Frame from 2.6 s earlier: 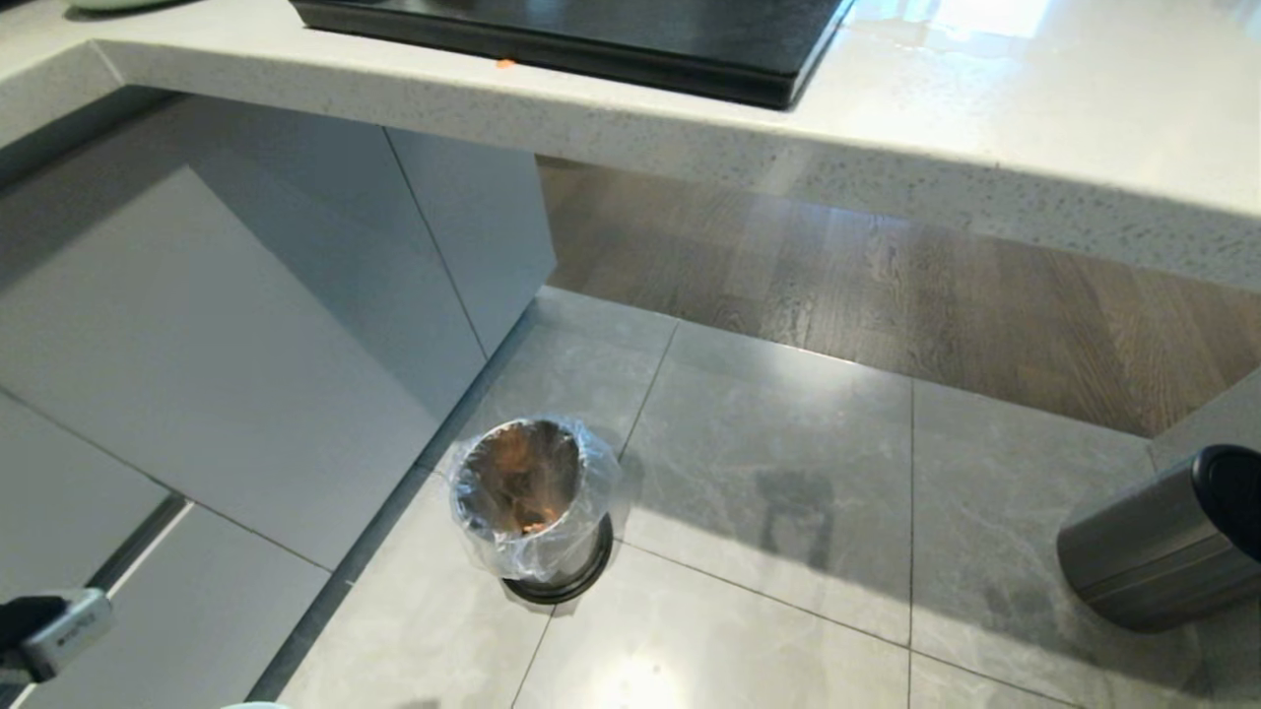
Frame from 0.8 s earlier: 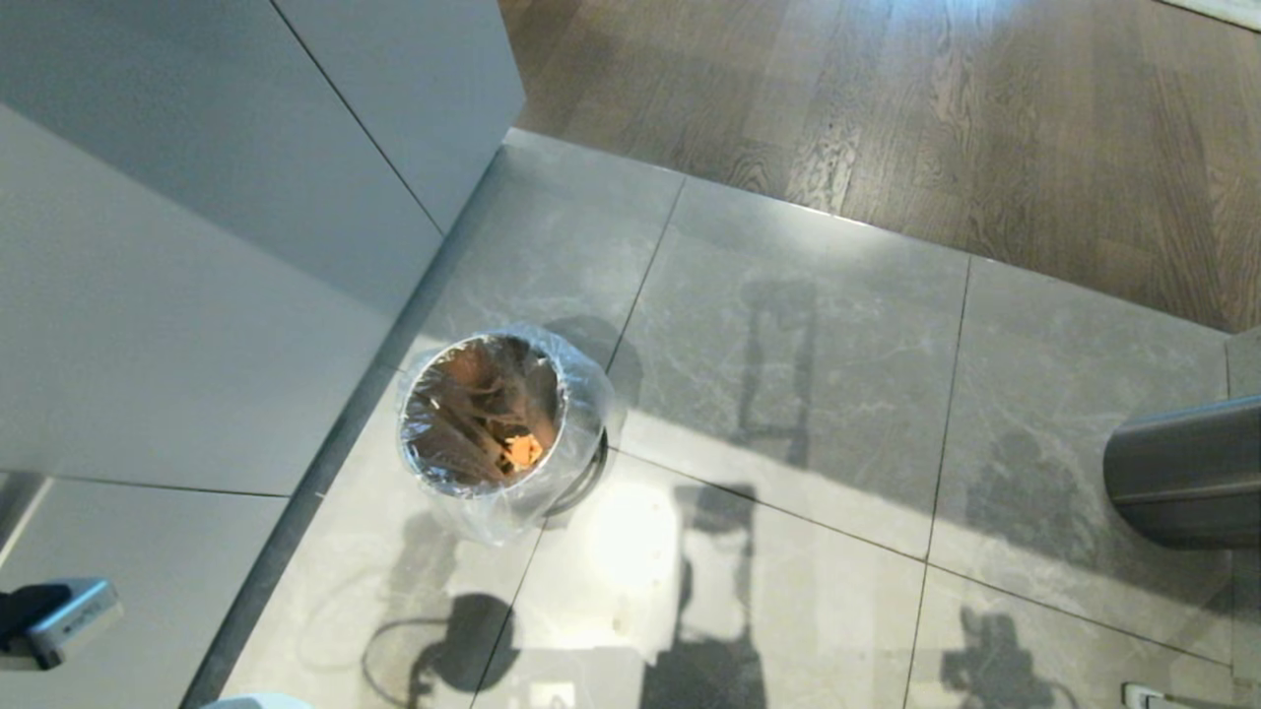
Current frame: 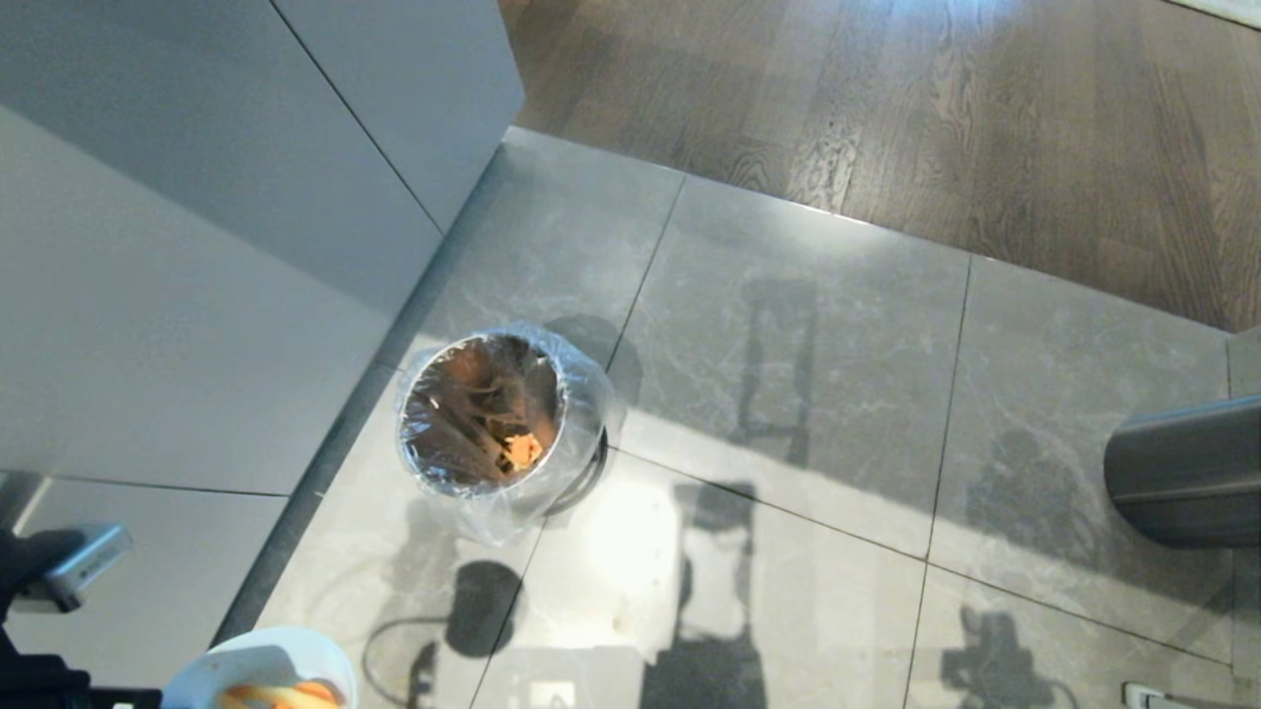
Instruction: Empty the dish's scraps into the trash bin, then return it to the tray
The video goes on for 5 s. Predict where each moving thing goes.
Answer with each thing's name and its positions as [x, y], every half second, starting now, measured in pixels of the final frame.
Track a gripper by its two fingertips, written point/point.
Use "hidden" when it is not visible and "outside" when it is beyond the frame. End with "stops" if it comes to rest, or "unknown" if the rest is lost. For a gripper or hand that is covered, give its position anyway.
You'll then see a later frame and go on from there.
light blue bowl: [258, 693] [284, 651] [317, 564] [349, 451] [370, 402] [401, 375] [446, 371] [465, 351] [464, 353] [460, 351] [452, 342]
orange and yellow food scraps: [280, 701] [304, 660] [335, 570] [362, 456] [379, 400] [408, 370] [457, 370] [478, 354] [472, 363] stops
robot's left gripper: outside [202, 657]/[208, 657] [271, 532]/[276, 533] [306, 423]/[309, 424] [324, 340]/[328, 343] [381, 336]/[384, 340] [427, 325]/[429, 328] [438, 303]/[441, 306] [452, 320]/[453, 323] [479, 326]/[478, 328] [455, 318]/[455, 321]

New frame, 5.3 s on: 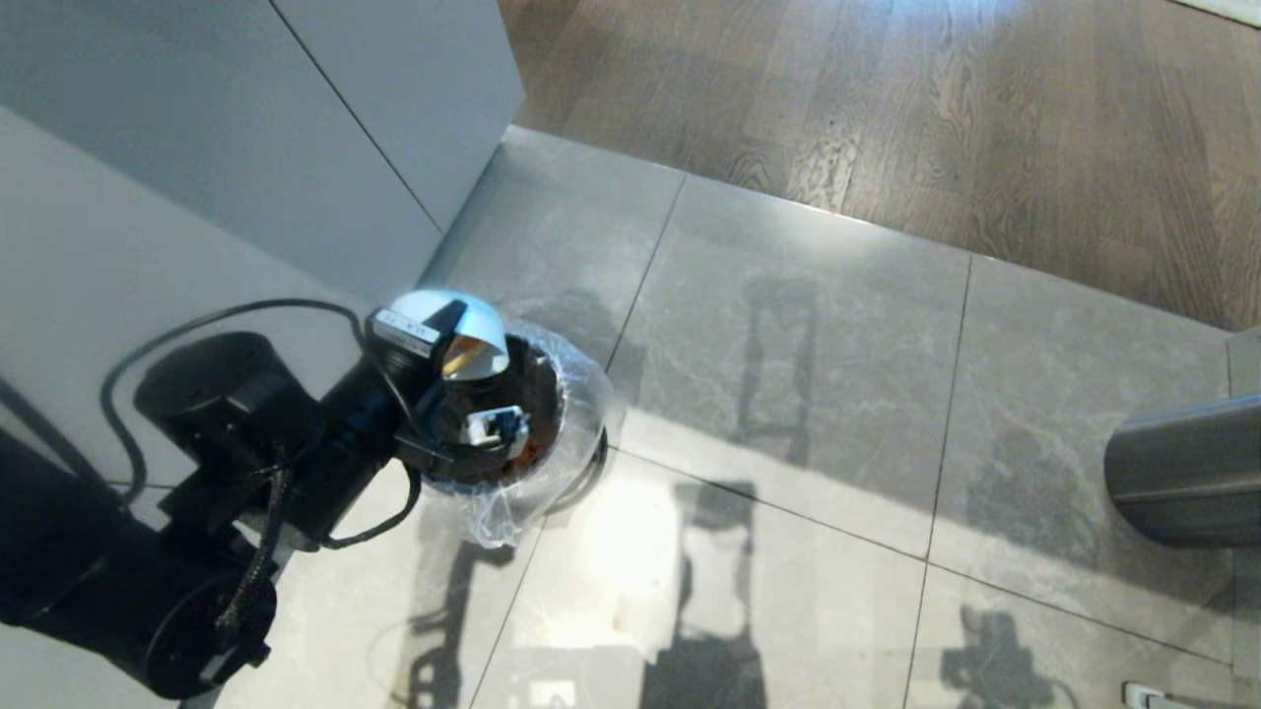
light blue bowl: [447, 337] [455, 311] [459, 290] [418, 302] [267, 361] [159, 515] [162, 679] [254, 702] [212, 700] [177, 697] [177, 697]
orange and yellow food scraps: [465, 358] hidden hidden hidden [532, 445] stops
robot's left gripper: [467, 310]/[466, 313] [488, 287]/[487, 290] [492, 264]/[491, 268] [467, 278]/[467, 281] [264, 309]/[265, 313] outside [74, 657]/[81, 659] outside outside outside outside

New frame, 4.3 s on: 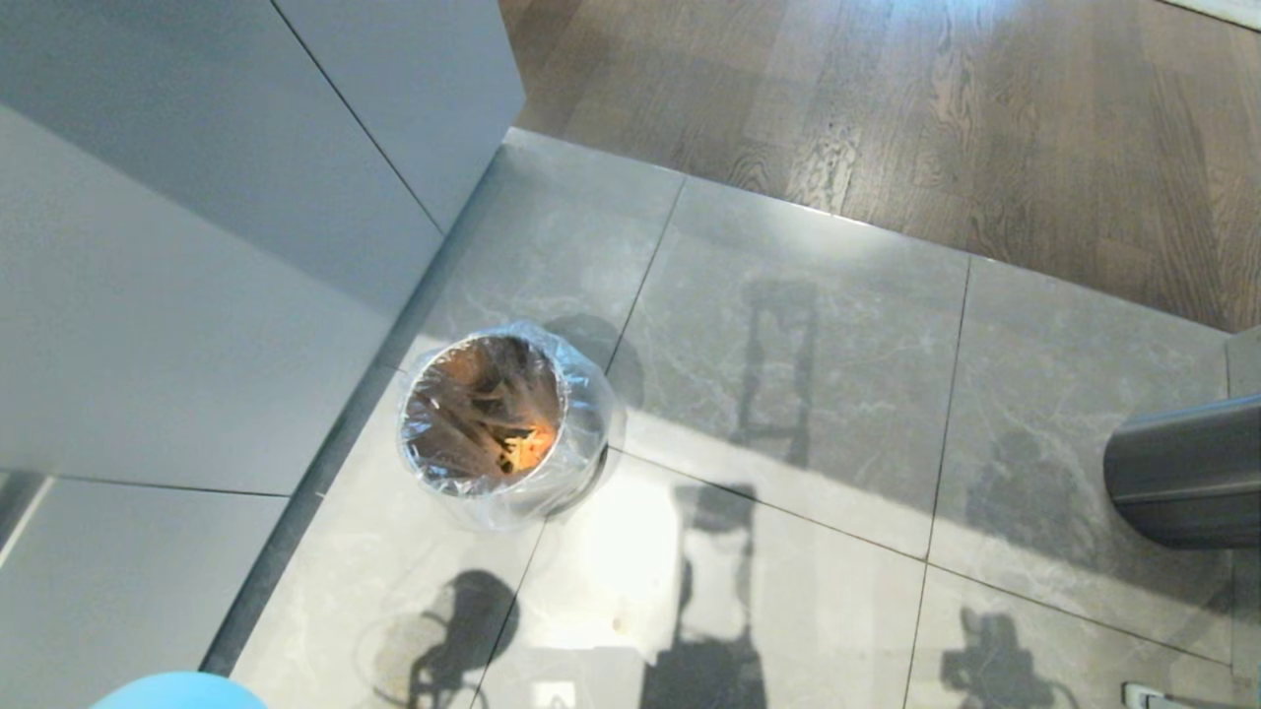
orange and yellow food scraps: [532, 445] [532, 445] [532, 445] [532, 445] [532, 445] [533, 449] [536, 468] [538, 492] [542, 516] [544, 536] [544, 551]

